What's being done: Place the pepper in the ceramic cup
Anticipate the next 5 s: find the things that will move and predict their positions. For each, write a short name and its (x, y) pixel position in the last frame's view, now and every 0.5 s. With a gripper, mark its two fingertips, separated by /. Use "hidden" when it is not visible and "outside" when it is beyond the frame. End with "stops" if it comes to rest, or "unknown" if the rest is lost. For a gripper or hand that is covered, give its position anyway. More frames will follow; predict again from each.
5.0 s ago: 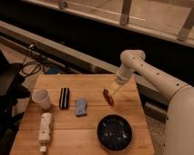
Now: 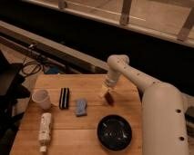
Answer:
dark red pepper: (108, 97) (108, 97) (108, 97) (108, 97) (108, 97) (108, 97) (108, 97) (105, 94) (102, 91) (98, 87) (94, 83)
robot's right gripper: (101, 98)/(111, 90) (100, 99)/(110, 91) (100, 99)/(110, 91) (100, 99)/(110, 91) (100, 99)/(110, 91) (100, 99)/(110, 91) (102, 98)/(108, 93) (105, 95)/(106, 95) (104, 88)/(105, 87) (98, 85)/(98, 85) (86, 82)/(86, 81)

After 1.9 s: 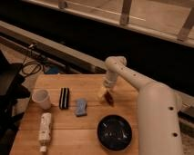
dark red pepper: (108, 97) (108, 97) (108, 97) (106, 95) (102, 91) (99, 87) (95, 84) (89, 83) (84, 83) (78, 83) (72, 83)
robot's right gripper: (100, 99)/(110, 91) (100, 99)/(110, 91) (101, 99)/(109, 93) (105, 96)/(106, 95) (104, 89)/(105, 89) (99, 85)/(100, 85) (90, 82)/(90, 81) (77, 82)/(78, 81) (68, 81)/(68, 80) (58, 80)/(59, 79) (53, 79)/(53, 78)

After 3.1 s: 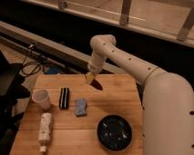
dark red pepper: (94, 83) (88, 83) (83, 83) (77, 83) (71, 83) (66, 83) (60, 83) (54, 83) (48, 84) (41, 84) (34, 86)
robot's right gripper: (86, 82)/(86, 81) (76, 82)/(77, 81) (66, 80)/(67, 79) (57, 80)/(58, 79) (52, 79)/(52, 78) (48, 81)/(48, 80) (46, 82)/(47, 82) (45, 83)/(45, 82) (44, 83)/(44, 82) (37, 83)/(37, 82) (30, 84)/(30, 82)

